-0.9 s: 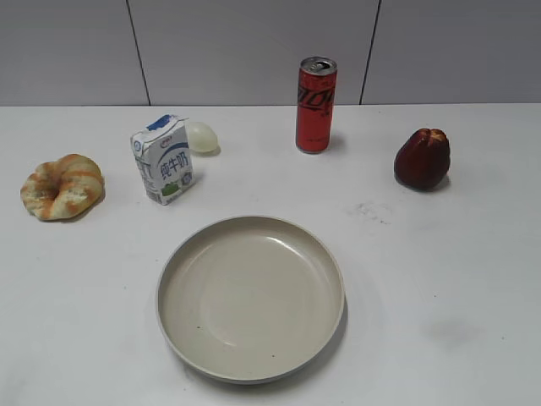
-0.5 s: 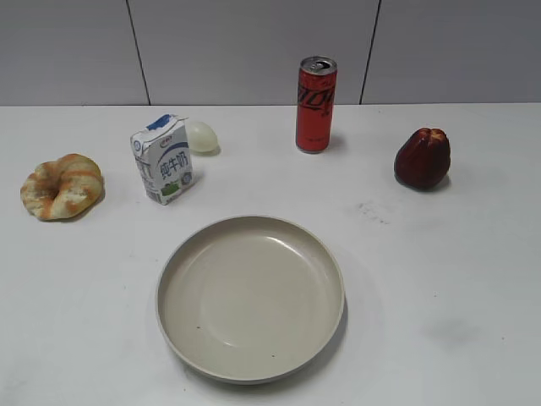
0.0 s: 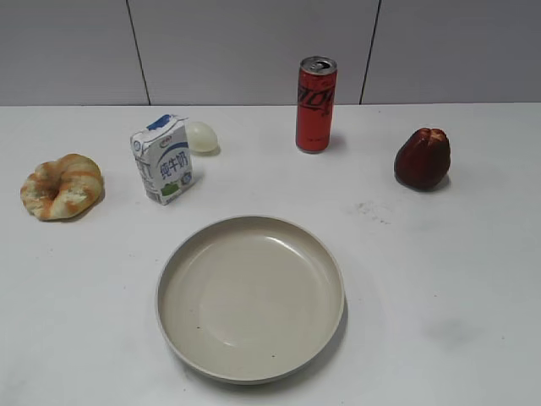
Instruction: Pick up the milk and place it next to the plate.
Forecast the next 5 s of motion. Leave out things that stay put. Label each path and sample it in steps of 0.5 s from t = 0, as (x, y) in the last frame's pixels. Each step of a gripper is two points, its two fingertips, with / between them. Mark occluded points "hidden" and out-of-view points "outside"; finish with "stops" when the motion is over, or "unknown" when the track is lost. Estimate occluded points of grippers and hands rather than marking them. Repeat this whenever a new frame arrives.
white and blue milk carton: (162, 159) (162, 159) (162, 159) (162, 159) (162, 159) (163, 156) (161, 129) (286, 157) (402, 205) (391, 224) (380, 243)
robot's left gripper: outside outside (103, 74)/(142, 93) (137, 137)/(170, 154) (151, 163)/(178, 178) (158, 167)/(173, 175) (162, 130)/(179, 139) (296, 169)/(316, 182) (393, 230)/(424, 241) (378, 252)/(408, 256) (364, 257)/(393, 263)

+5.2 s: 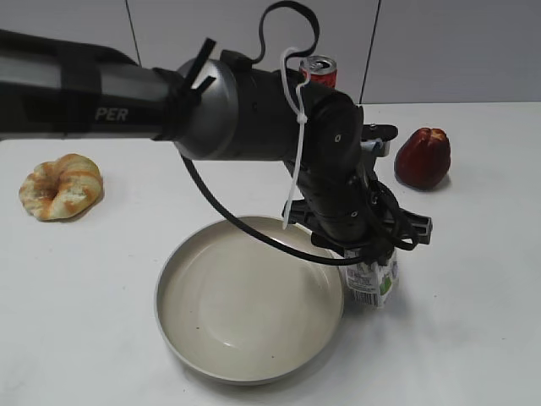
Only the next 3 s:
robot's left gripper: (363, 256)/(397, 263) (364, 232)/(417, 240) (276, 89)/(334, 94) (15, 38)/(76, 52) outside outside outside

